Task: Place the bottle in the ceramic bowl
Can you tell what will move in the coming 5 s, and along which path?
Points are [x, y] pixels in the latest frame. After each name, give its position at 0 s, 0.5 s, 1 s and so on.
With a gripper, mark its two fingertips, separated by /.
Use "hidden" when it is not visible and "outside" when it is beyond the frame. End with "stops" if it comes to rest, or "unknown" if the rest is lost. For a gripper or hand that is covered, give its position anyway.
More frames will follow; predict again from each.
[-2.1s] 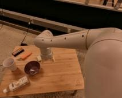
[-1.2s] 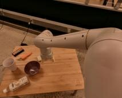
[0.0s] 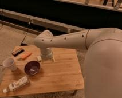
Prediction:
robot's right gripper: [43, 64]/[55, 63] [43, 64]/[55, 63] [43, 65]/[55, 63] [38, 68]/[49, 63] [31, 76]/[39, 65] [21, 92]/[26, 77] outside/[12, 90] outside/[7, 89] outside/[3, 87] outside/[0, 83] [3, 91]/[4, 79]

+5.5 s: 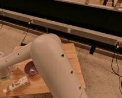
clear plastic bottle with white label: [17, 84] [17, 84] [17, 84] [17, 84] [16, 86] [15, 88] [15, 89] [10, 85] [10, 72] [16, 63] [22, 60]
robot's right gripper: [8, 88]/[8, 76] [13, 89]/[12, 77] [15, 92]/[14, 80] [15, 93]/[14, 82] [15, 95]/[13, 83] [13, 97]/[11, 87] [11, 94]/[11, 91] [4, 91]/[4, 90] [2, 71]/[3, 70] [11, 62]/[11, 61] [18, 60]/[18, 59]

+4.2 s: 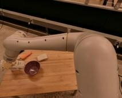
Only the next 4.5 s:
clear plastic bottle with white label: [12, 65] [18, 62] [24, 60] [29, 62] [29, 64] [30, 66] [30, 67] stops
robot's right gripper: [6, 65]/[7, 64] [13, 62]/[14, 61] [21, 60]/[22, 59] [27, 62]/[27, 61] [26, 66]/[27, 65] [26, 72]/[29, 64] [24, 73]/[29, 61] [24, 72]/[29, 60] [22, 69]/[28, 57] [22, 56]/[33, 46]

